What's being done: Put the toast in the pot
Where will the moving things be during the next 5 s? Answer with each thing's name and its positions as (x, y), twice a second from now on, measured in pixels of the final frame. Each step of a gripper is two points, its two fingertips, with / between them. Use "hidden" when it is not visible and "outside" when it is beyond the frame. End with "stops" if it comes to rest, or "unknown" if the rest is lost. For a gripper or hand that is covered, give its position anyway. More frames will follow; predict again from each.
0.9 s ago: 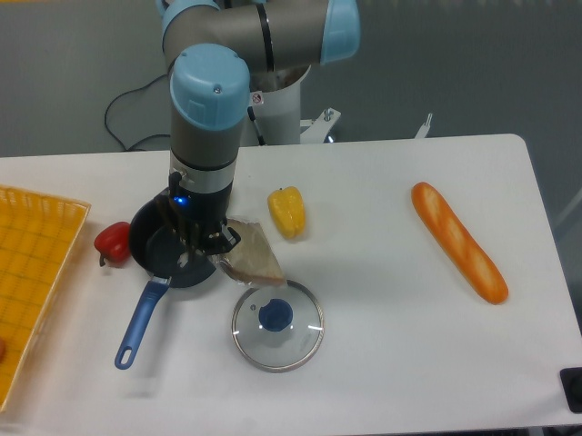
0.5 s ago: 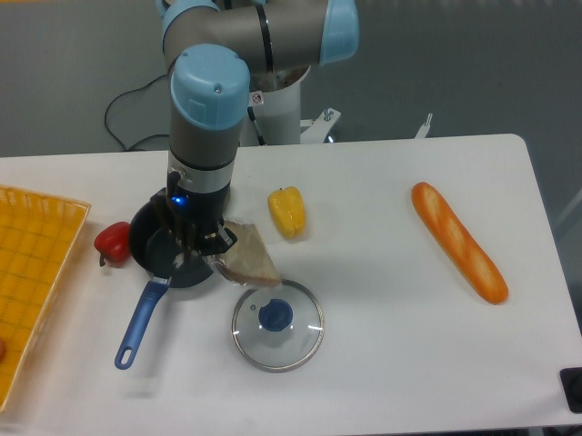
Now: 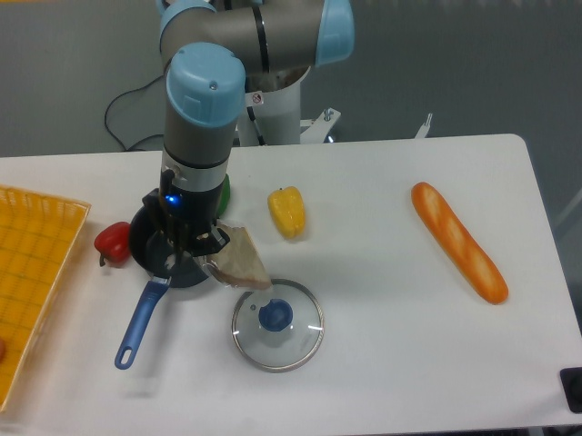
plastic-wrapped toast slice: (236, 258) (206, 249) (176, 240) (150, 232) (144, 229) (143, 227) (148, 227) (155, 228) (156, 232) (167, 242) (167, 242)
gripper: (183, 258)/(183, 258) (158, 253)/(158, 253) (109, 241)/(109, 241) (89, 226)/(89, 226) (84, 221)/(84, 221) (83, 220)/(83, 220) (91, 221)/(91, 221) (98, 222)/(97, 221) (100, 226)/(96, 222) (114, 240)/(81, 202) (126, 246)/(93, 209)

